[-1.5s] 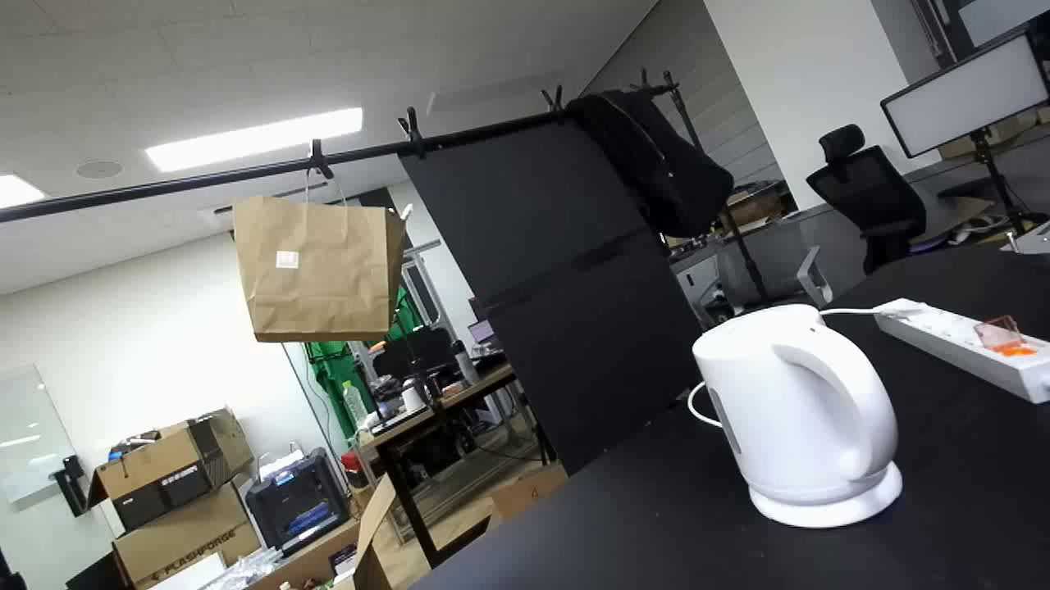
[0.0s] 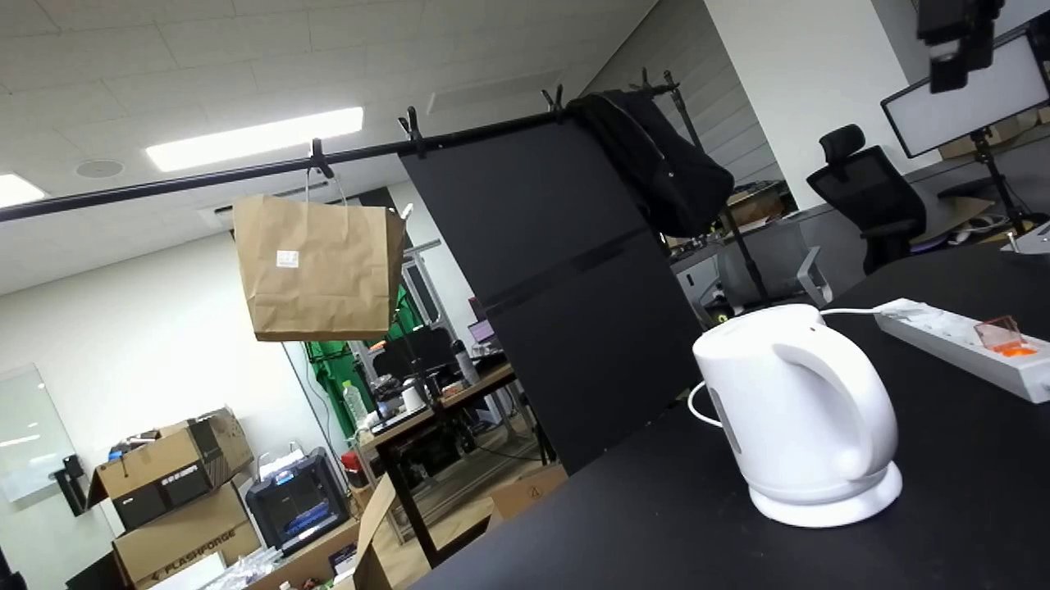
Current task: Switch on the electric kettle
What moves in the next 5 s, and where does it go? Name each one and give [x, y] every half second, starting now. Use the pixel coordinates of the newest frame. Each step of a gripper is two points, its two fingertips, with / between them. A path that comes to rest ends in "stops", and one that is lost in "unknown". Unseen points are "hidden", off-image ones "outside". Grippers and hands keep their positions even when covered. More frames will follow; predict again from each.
gripper: [970, 68]/[950, 86] [847, 154]/[825, 176] [816, 184]/[793, 205] [816, 184]/[793, 206] [793, 187]/[743, 216] [772, 272]/[710, 307] [766, 313]/[695, 349] [782, 325]/[705, 363] [797, 322]/[721, 362] [807, 323]/[731, 364] [818, 329]/[744, 371]

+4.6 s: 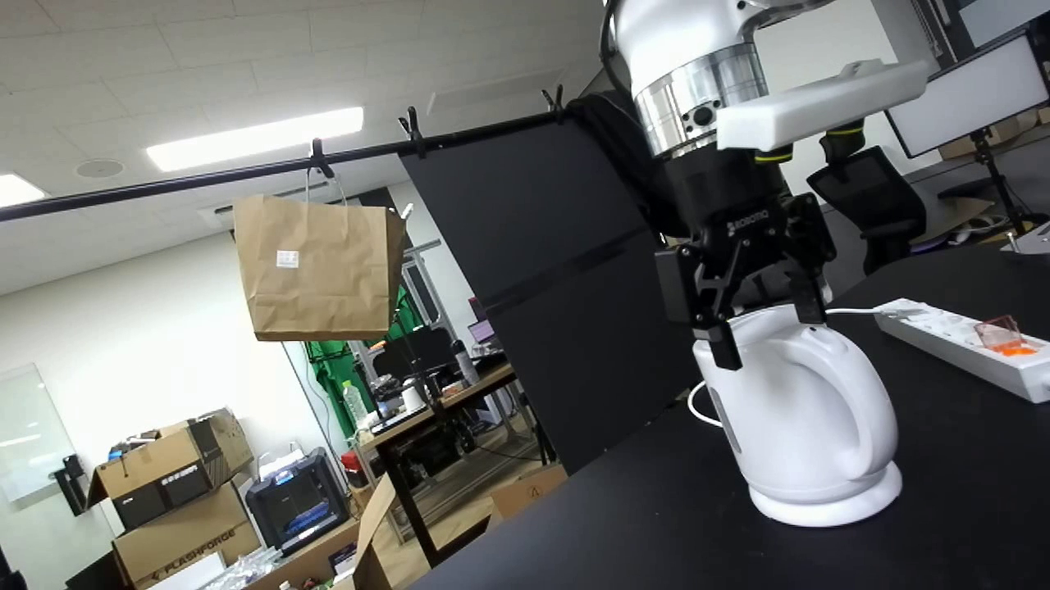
gripper: [809, 323]/[733, 365] [818, 330]/[745, 372] [808, 327]/[736, 369] [793, 329]/[723, 372] [787, 331]/[716, 374] [790, 333]/[719, 375] [798, 335]/[725, 376] [819, 340]/[749, 383] [831, 349]/[762, 394] [789, 325]/[721, 366] [729, 271]/[657, 301]

